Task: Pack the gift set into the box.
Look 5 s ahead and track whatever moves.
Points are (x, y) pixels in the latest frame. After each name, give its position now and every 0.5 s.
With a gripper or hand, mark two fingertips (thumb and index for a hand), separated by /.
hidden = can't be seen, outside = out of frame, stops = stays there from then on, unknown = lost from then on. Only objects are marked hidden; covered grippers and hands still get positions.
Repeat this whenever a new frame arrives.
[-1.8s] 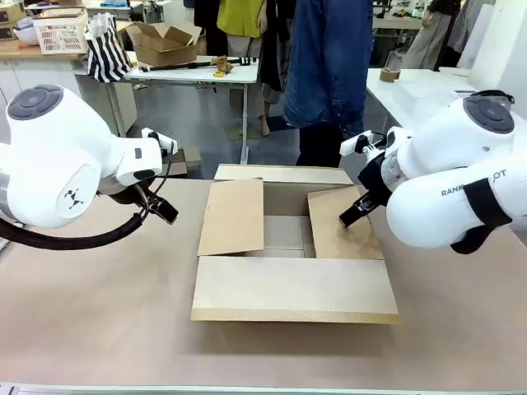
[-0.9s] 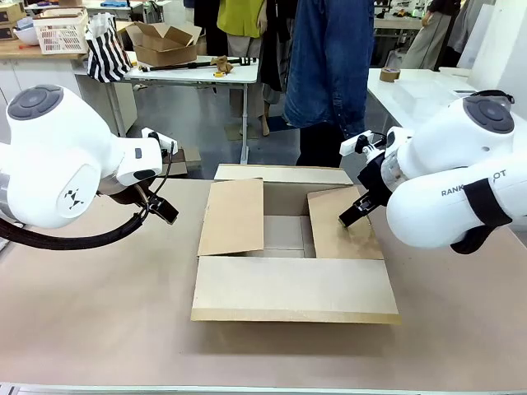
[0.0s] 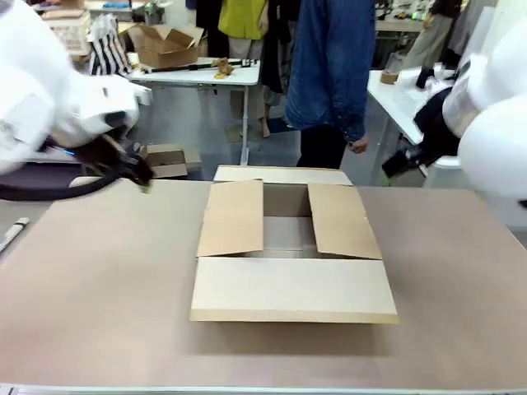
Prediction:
yellow highlighter: hidden hidden hidden (460, 120) (457, 107) (441, 95) (429, 94) (425, 97) (420, 99) (417, 104) (417, 107)
hand on the left: (365, 148)/(360, 152) (404, 136)/(403, 140) (443, 125)/(447, 127) (462, 118)/(467, 120) (457, 107)/(462, 108) (444, 94)/(449, 96) (434, 91)/(436, 93) (431, 91)/(430, 94) (428, 91)/(423, 94) (440, 91)/(431, 95) (459, 103)/(457, 106)
robot's left gripper: (146, 188)/(109, 173) (125, 183)/(85, 167) (84, 189)/(30, 162) (96, 181)/(44, 155) (93, 183)/(42, 157) (130, 138)/(88, 139) (157, 137)/(143, 165) (151, 127)/(137, 153) (234, 83)/(208, 105) (302, 128)/(259, 122) (299, 118)/(257, 113)
robot's right gripper: (424, 163)/(387, 176) (448, 154)/(407, 164) (462, 159)/(447, 131) (455, 163)/(435, 138) (459, 163)/(439, 138) stops

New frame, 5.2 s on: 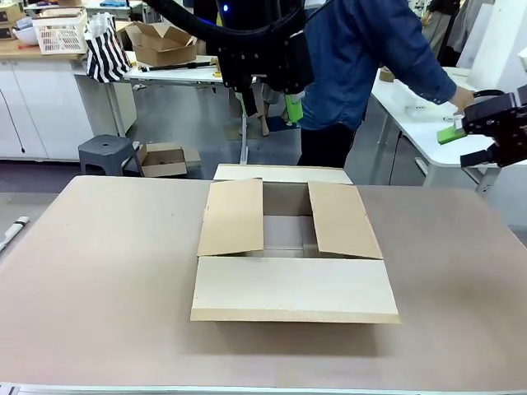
white marker with black cap: (458, 127) (459, 122) (461, 112) (454, 103) (435, 96) (427, 103) (424, 108) stops
hand on the left: (465, 111)/(470, 113) (469, 117)/(476, 118) (468, 109)/(473, 111) (459, 102)/(463, 104) (439, 95)/(443, 98) (432, 98)/(437, 101) (429, 100)/(434, 101) (429, 98)/(434, 100) (442, 88)/(440, 94) (470, 85)/(471, 89) (483, 92)/(489, 95)
robot's left gripper: (298, 117)/(256, 113) (299, 118)/(257, 114) (299, 120)/(257, 115) (297, 225)/(256, 212) (293, 236)/(252, 223) (288, 201)/(248, 192) (279, 217)/(242, 207) (262, 217)/(227, 199) (258, 212)/(224, 191) (241, 193)/(205, 171) (219, 191)/(178, 175)

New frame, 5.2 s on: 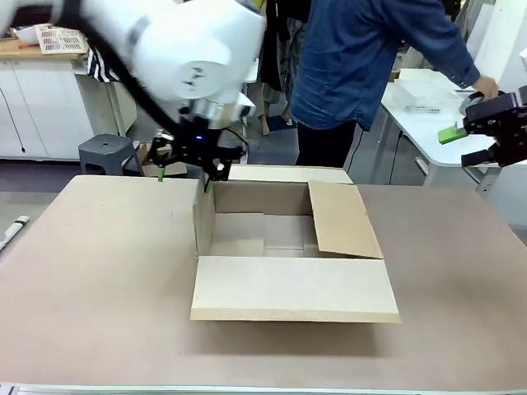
grey CAMPUS pencil pouch: (487, 104) (492, 96) (492, 76) hidden hidden hidden (427, 92) (427, 95) hidden hidden hidden
hand on the left: (486, 96)/(492, 99) (492, 86)/(497, 91) (483, 68)/(489, 69) (447, 60)/(453, 60) (435, 68)/(441, 70) (428, 67)/(435, 67) (426, 85)/(431, 85) (426, 88)/(431, 89) outside outside outside
robot's left gripper: (206, 191)/(163, 179) (188, 196)/(148, 192) (193, 195)/(150, 190) stops
robot's right gripper: (460, 163)/(440, 138) (460, 163)/(440, 138) (435, 160)/(410, 140) (309, 186)/(274, 192) (321, 190)/(284, 199) (330, 206)/(292, 218) (346, 212)/(309, 227) (366, 197)/(329, 216) (410, 167)/(367, 186) (412, 182)/(368, 187) (410, 191)/(367, 193)

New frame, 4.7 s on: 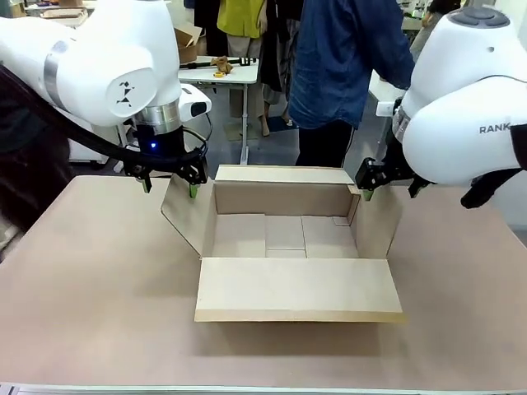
white digital clock: hidden hidden hidden (465, 94) (465, 94) (467, 75) (439, 70) (418, 78) (417, 86) (418, 91) hidden
hand on the left: outside outside outside (462, 77)/(468, 79) (461, 85)/(470, 87) (465, 72)/(474, 73) (438, 69)/(445, 71) (417, 77)/(425, 80) (417, 83)/(424, 86) (417, 85)/(426, 86) (404, 88)/(400, 93)
robot's right gripper: (410, 194)/(368, 195) (413, 192)/(370, 191) (448, 194)/(407, 182) stops

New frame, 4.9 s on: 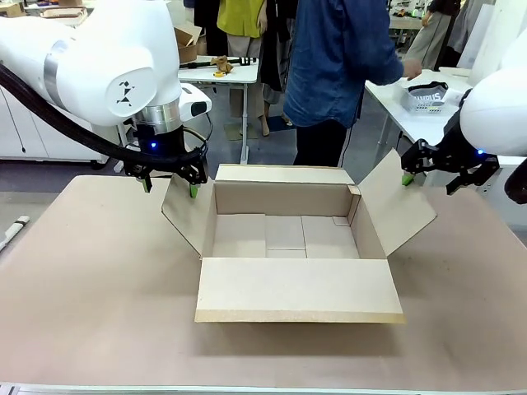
white plastic basket: (426, 96) (426, 96) (426, 96) (426, 96) (426, 96) (426, 96) (426, 96) (427, 93) (429, 86) (428, 75) (409, 79)
grey CAMPUS pencil pouch: (427, 95) (427, 95) (427, 95) (427, 95) (427, 95) (427, 95) (427, 95) (429, 90) (430, 81) (430, 70) (415, 75)
yellow highlighter: (423, 105) (423, 105) (423, 105) (423, 105) (423, 105) (423, 105) (423, 105) (425, 103) (427, 94) (425, 83) (406, 89)
white marker with black cap: (424, 109) (424, 109) (424, 109) (424, 109) (424, 109) (424, 109) (424, 109) (425, 106) (427, 97) (423, 85) (402, 91)
hand on the left: (413, 75)/(411, 80) (365, 142)/(358, 147) (356, 153)/(349, 158) (357, 156)/(351, 160) (361, 152)/(355, 157) (376, 140)/(370, 145) (430, 104)/(427, 111) (443, 93)/(440, 102) (445, 83)/(441, 93) (440, 69)/(436, 78) (409, 74)/(405, 83)

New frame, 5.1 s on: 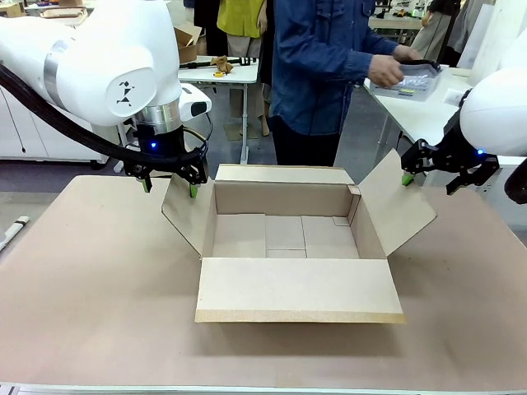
white plastic basket: (403, 81) (366, 95) (331, 107) (317, 134) (302, 177) (287, 221) (287, 227) stops
grey CAMPUS pencil pouch: (411, 77) (368, 89) (329, 100) (313, 128) (298, 173) (282, 218) (282, 224) stops
yellow highlighter: (400, 91) (350, 103) (306, 114) (289, 141) (274, 183) (259, 225) (259, 234) (259, 239) stops
white marker with black cap: (396, 92) (343, 105) (296, 114) (278, 140) (262, 184) (245, 227) (246, 235) (246, 240) stops
white digital clock: hidden hidden (359, 107) (347, 135) (336, 180) (324, 224) (324, 232) (324, 236) stops
hand on the left: (402, 76)/(398, 84) (333, 81)/(331, 91) (277, 82)/(274, 95) (258, 111)/(253, 124) (241, 158)/(233, 172) (224, 206)/(213, 220) (226, 209)/(214, 224) (237, 185)/(228, 199) (250, 153)/(248, 161) outside outside
hand on the right: (413, 58)/(421, 63) (398, 79)/(404, 81) (379, 93)/(385, 100) (371, 121)/(379, 130) (360, 165)/(369, 175) (349, 209)/(360, 220) (348, 216)/(359, 230) (339, 192)/(348, 209) (341, 155)/(337, 163) (343, 165)/(345, 169) (345, 172)/(350, 176)

